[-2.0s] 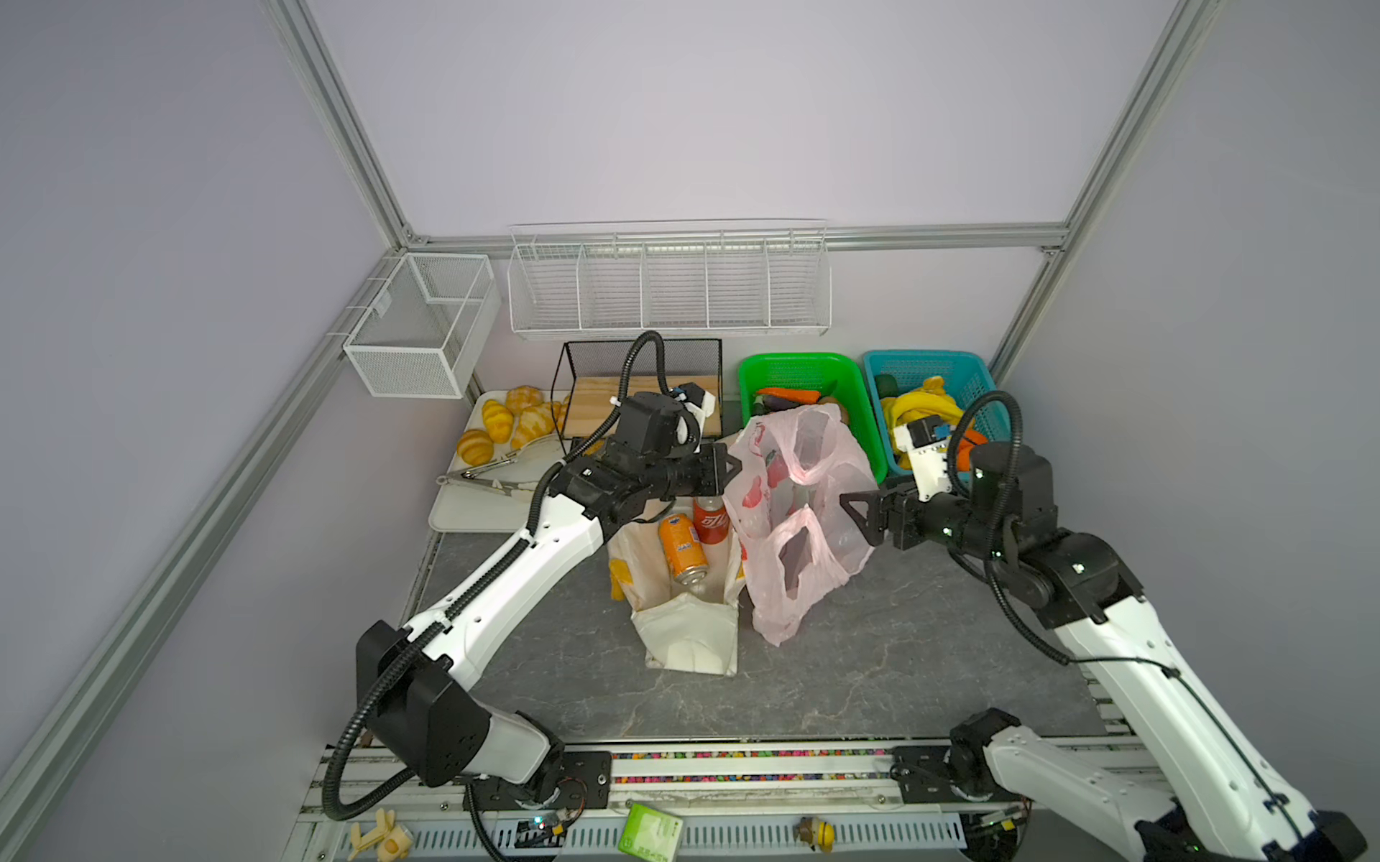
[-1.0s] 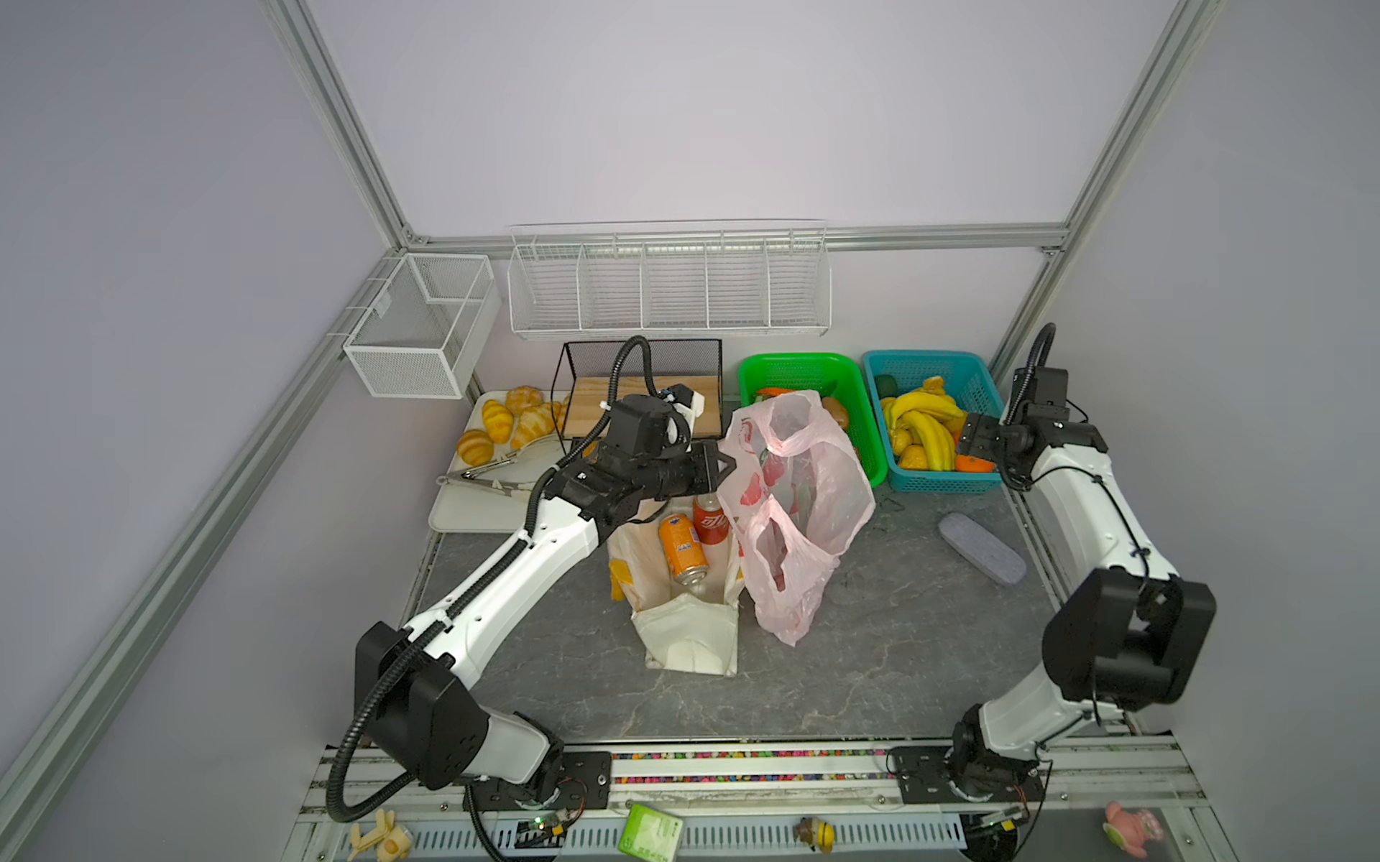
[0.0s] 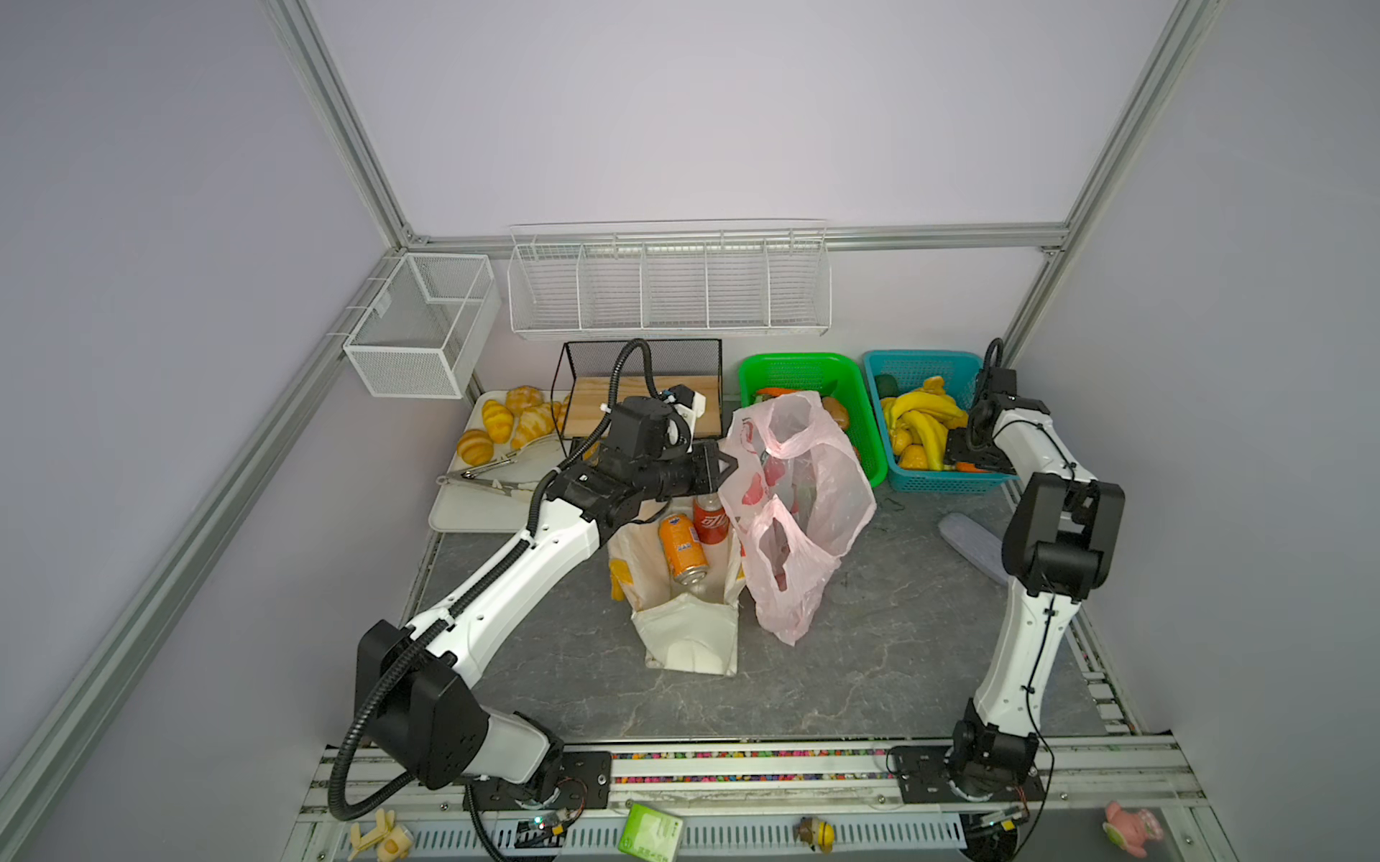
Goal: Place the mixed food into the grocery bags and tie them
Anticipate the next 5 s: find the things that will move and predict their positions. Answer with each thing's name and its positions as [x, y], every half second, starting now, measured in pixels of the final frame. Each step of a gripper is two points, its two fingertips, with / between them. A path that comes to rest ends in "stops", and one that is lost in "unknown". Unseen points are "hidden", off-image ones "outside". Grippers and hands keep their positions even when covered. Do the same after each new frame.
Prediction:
orange fruit: [972, 459] [975, 455] [907, 463] [832, 496] hidden [802, 582] [797, 581] stops
right gripper: [955, 444]/[953, 465] [964, 437]/[960, 459] [891, 454]/[901, 485] [813, 504]/[836, 525] [811, 527]/[825, 549] [818, 526]/[837, 555] [827, 518]/[857, 512] [852, 502]/[884, 469] [931, 446]/[947, 414] [923, 446]/[927, 416] [910, 446]/[914, 418]

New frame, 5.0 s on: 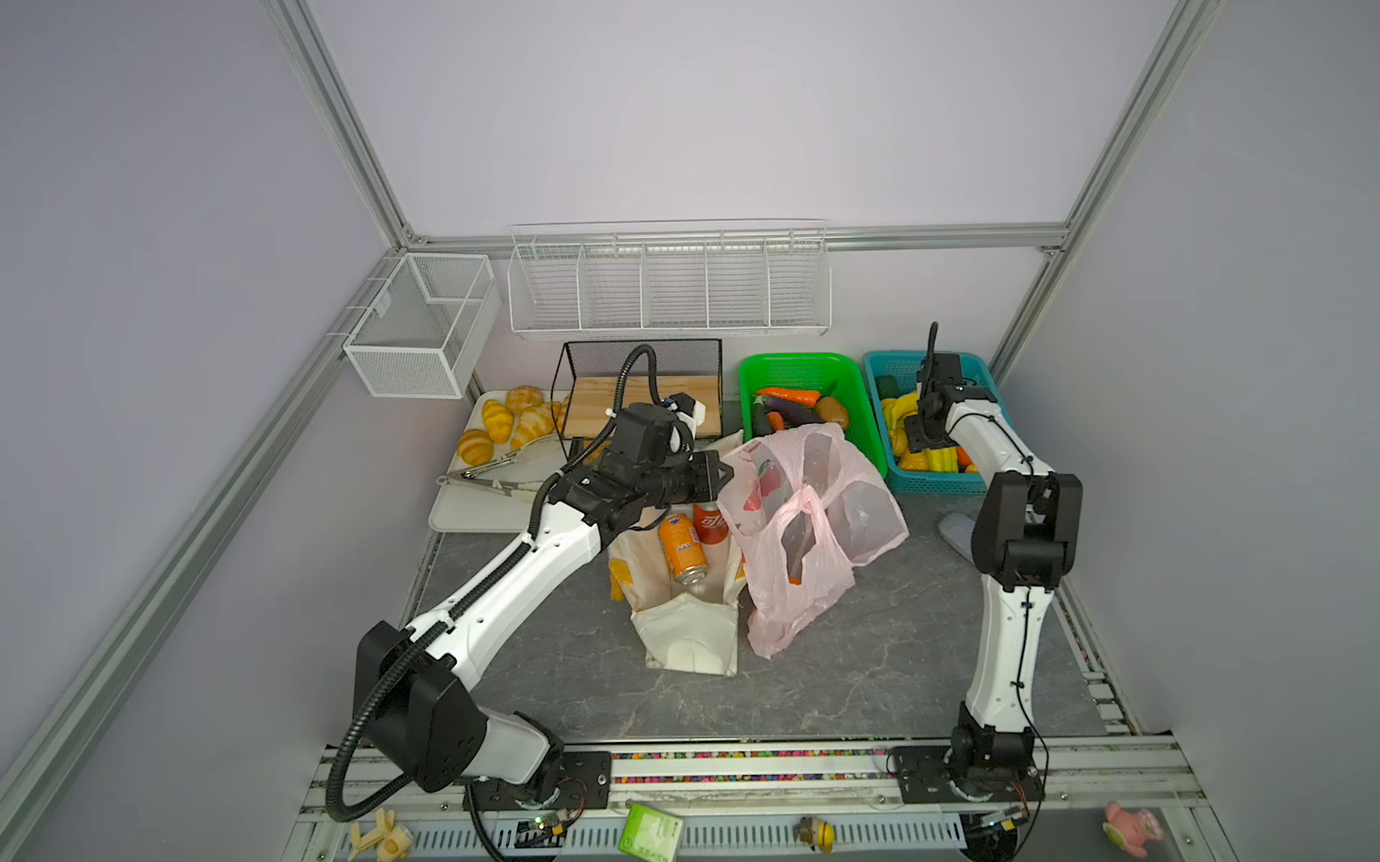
yellow banana bunch: [925, 429] [928, 429] [923, 441] [912, 461] [898, 482] [847, 498] [818, 524] [809, 536] [802, 550] stops
right gripper: [910, 446]/[914, 418] [911, 446]/[916, 420] [911, 455]/[921, 444] [908, 469]/[927, 484] [902, 484]/[930, 522] [853, 500]/[880, 528] [833, 528]/[850, 551] [819, 538]/[837, 556] [830, 531]/[849, 551] [896, 501]/[909, 529] [929, 471]/[937, 499]

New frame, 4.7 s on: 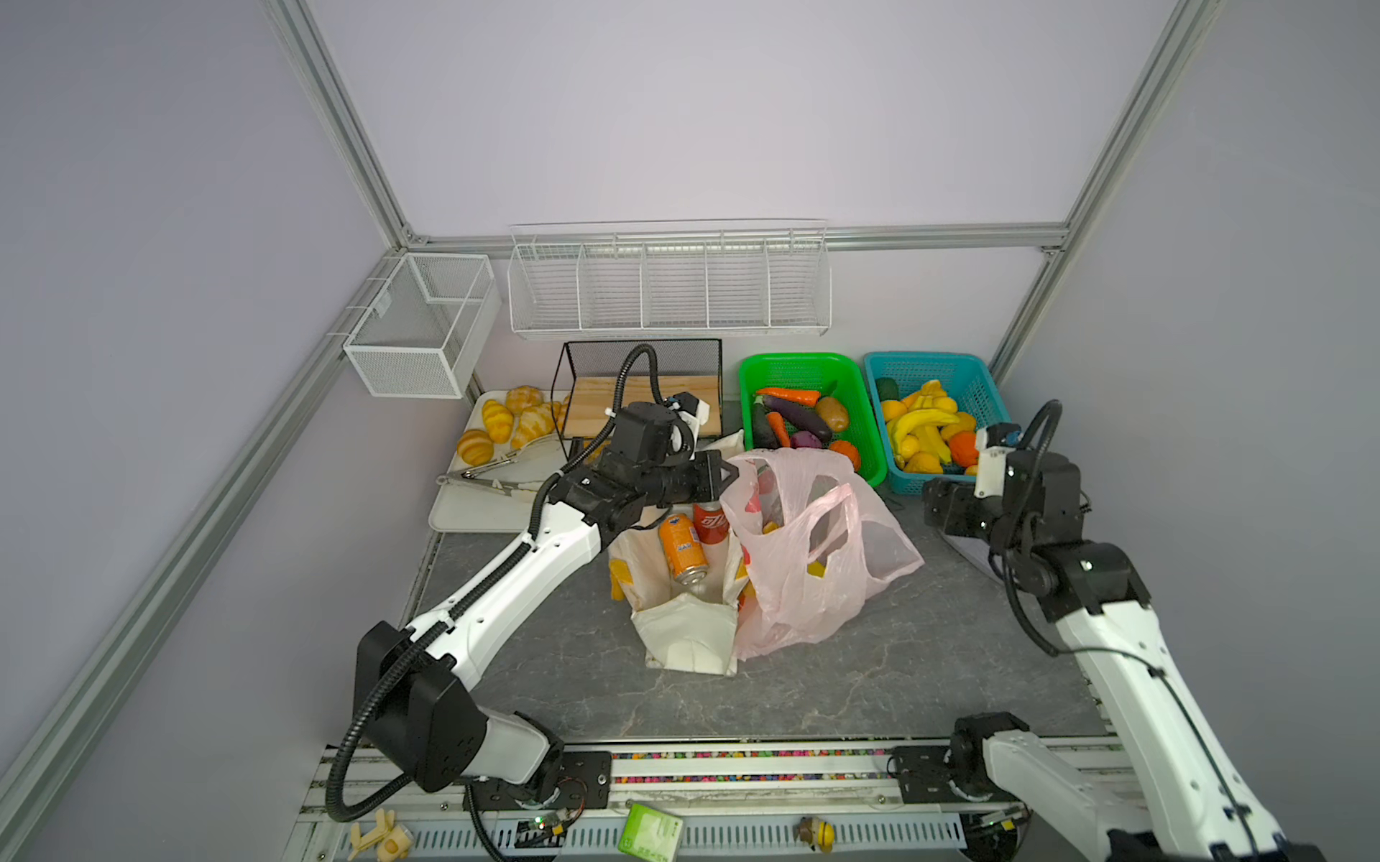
right gripper: [923, 489]/[934, 519] [934, 458]/[940, 486] [942, 434]/[946, 460] [940, 441]/[952, 463] [951, 433]/[952, 457] [956, 418]/[954, 443] [949, 420]/[947, 443] [943, 429]/[942, 452] [949, 431]/[947, 454] [961, 420]/[959, 444] [947, 421]/[950, 448]

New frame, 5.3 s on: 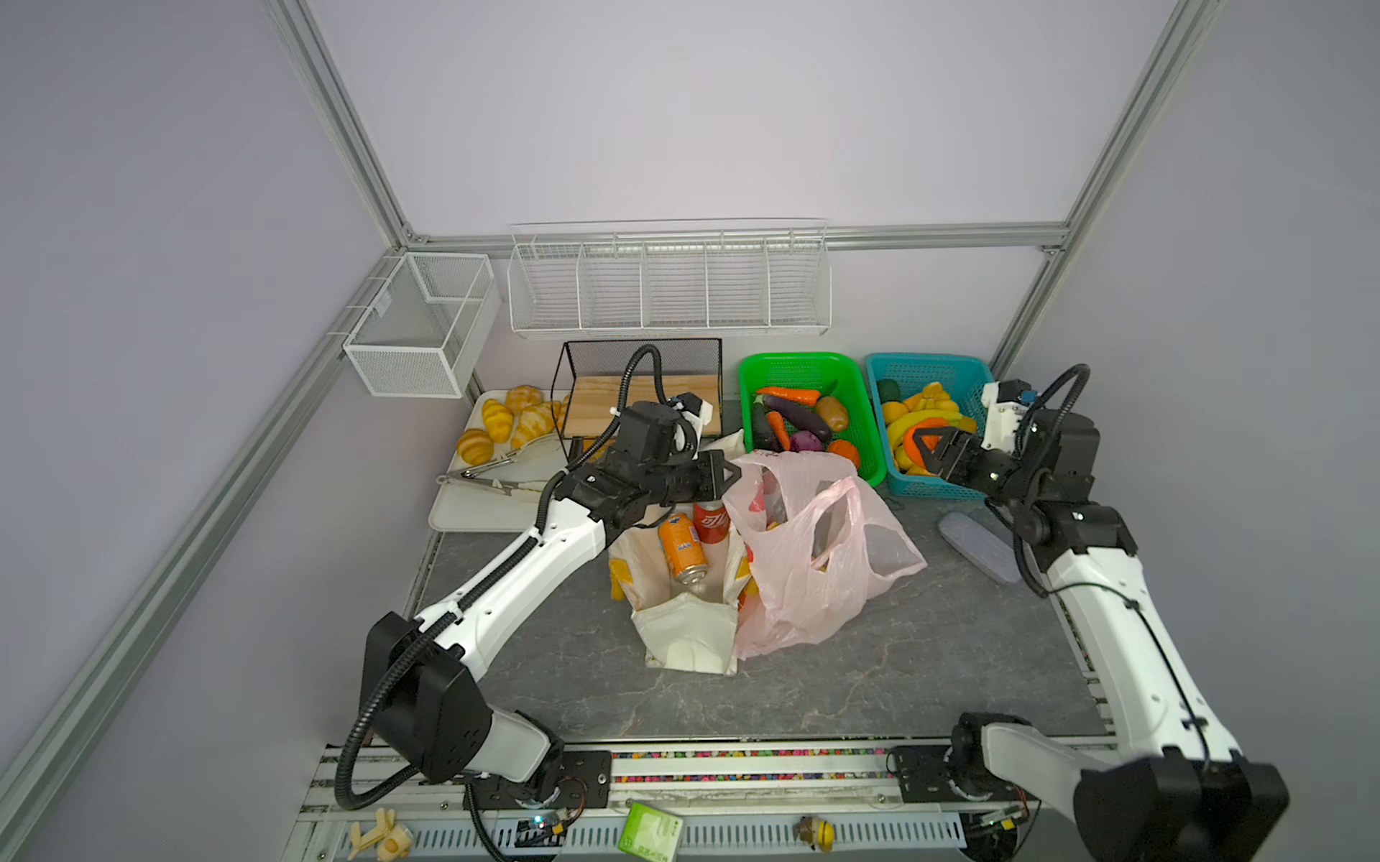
orange fruit: [925, 448] [891, 532] hidden hidden hidden hidden hidden hidden hidden hidden hidden
right gripper: [914, 435]/[927, 468] [873, 530]/[903, 562] [858, 534]/[882, 567] [843, 539]/[860, 571] [828, 543]/[839, 575] [857, 506]/[876, 543] [923, 442]/[927, 476] [957, 421]/[950, 449] [952, 439]/[949, 465] [949, 452]/[950, 474] [954, 442]/[953, 462]

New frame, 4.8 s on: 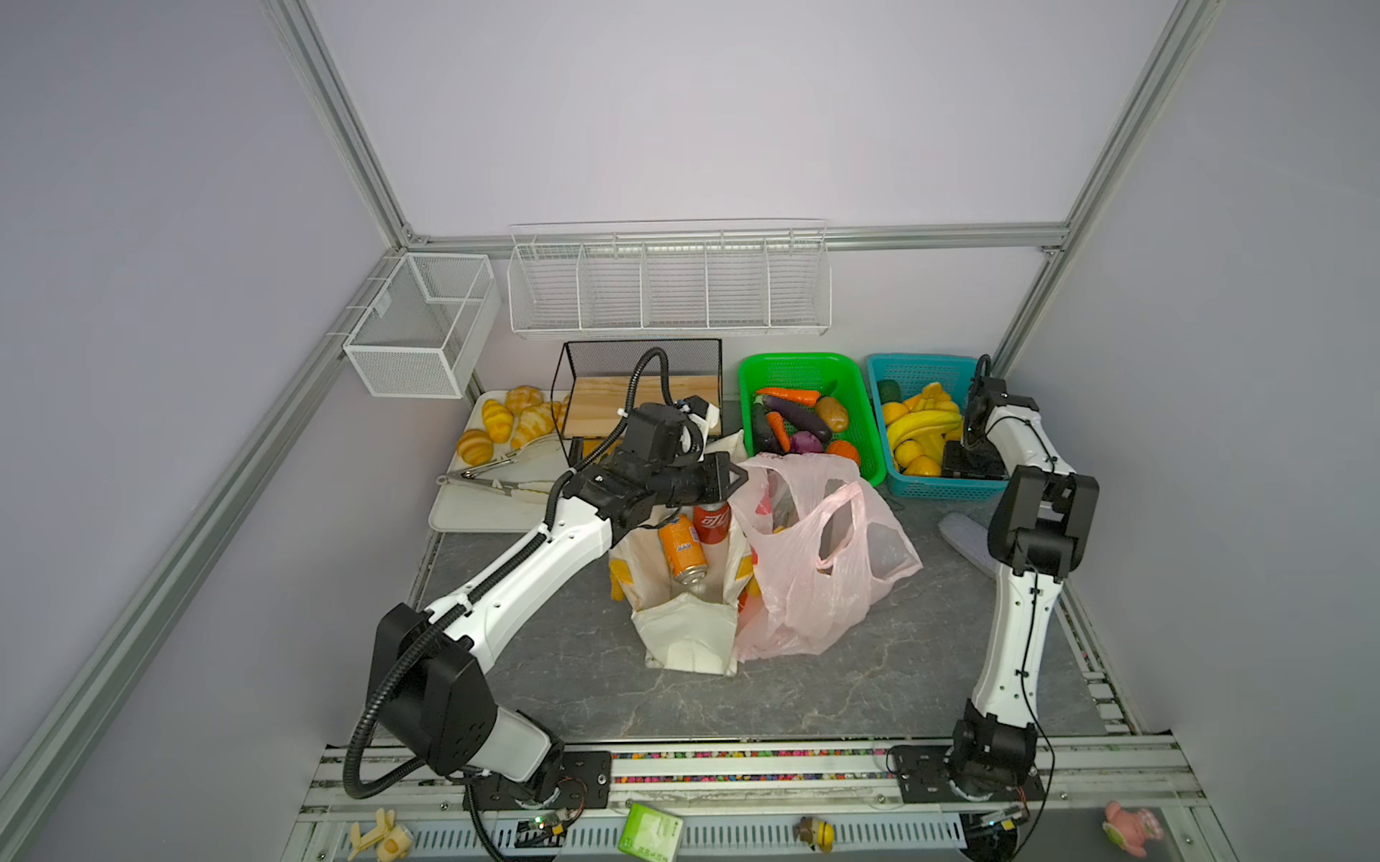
yellow lemon: hidden [966, 440] [918, 501] [873, 551] [841, 559] [824, 548] stops
left gripper: [748, 474]/[748, 478] [748, 474]/[748, 478] [748, 474]/[748, 478] [748, 474]/[748, 478] [748, 474]/[748, 478] [747, 474]/[747, 478] [746, 474]/[746, 478] [746, 474]/[746, 478] [748, 474]/[748, 478] [748, 474]/[748, 478] [655, 468]/[653, 488]
right gripper: [949, 455]/[951, 474] [962, 422]/[957, 444] [910, 492]/[911, 515] [865, 547]/[869, 571] [844, 546]/[850, 570] [845, 553]/[857, 586] [844, 558]/[852, 586] [847, 553]/[856, 581] [823, 547]/[832, 570] [828, 509]/[835, 518] [853, 494]/[858, 498]

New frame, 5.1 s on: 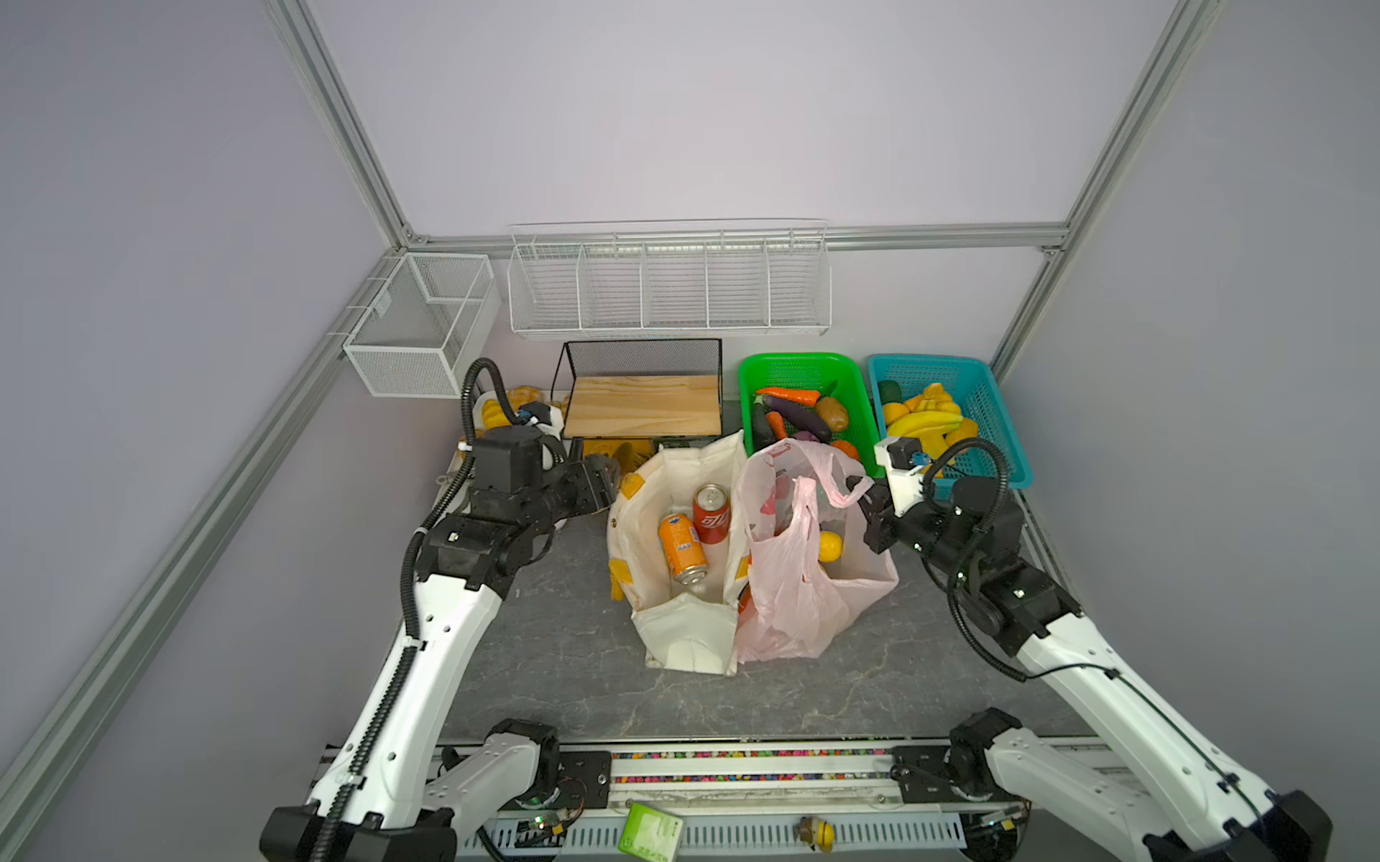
pink plastic bag: [813, 550] [815, 550] [814, 550] [813, 550] [803, 545] [808, 547] [813, 547] [811, 546] [778, 529] [768, 539] [768, 539]
white tote bag with yellow handles: [677, 565] [675, 559] [628, 571] [568, 586] [554, 590] stops
yellow lemon: [828, 547] [830, 547] [831, 549] [832, 551] [830, 552] [833, 553] [836, 554] [834, 552] hidden [781, 547] [781, 547]
orange soda can: [681, 547] [681, 547] [639, 557] [587, 569] [580, 571] hidden hidden hidden [580, 571] stops
red soda can: [709, 517] [709, 515] [668, 530] [617, 549] [610, 552] hidden hidden hidden [610, 552] [610, 552] hidden
left gripper: [621, 465]/[619, 491] [616, 503]/[615, 516] [584, 502]/[584, 512] [546, 491]/[546, 499] [672, 436]/[685, 463] [759, 475]/[767, 493] [809, 504]/[812, 515] [804, 488]/[809, 496] [717, 406]/[721, 413] [734, 420]/[741, 429] [740, 422]/[763, 429]
right gripper: [860, 493]/[865, 498] [860, 493]/[865, 498] [861, 494]/[866, 499] [862, 496]/[867, 500] [856, 485]/[860, 489] [851, 486]/[856, 491] [848, 487]/[852, 491] [862, 490]/[867, 494] [891, 499]/[895, 503] [865, 487]/[869, 491] [862, 481]/[867, 485]

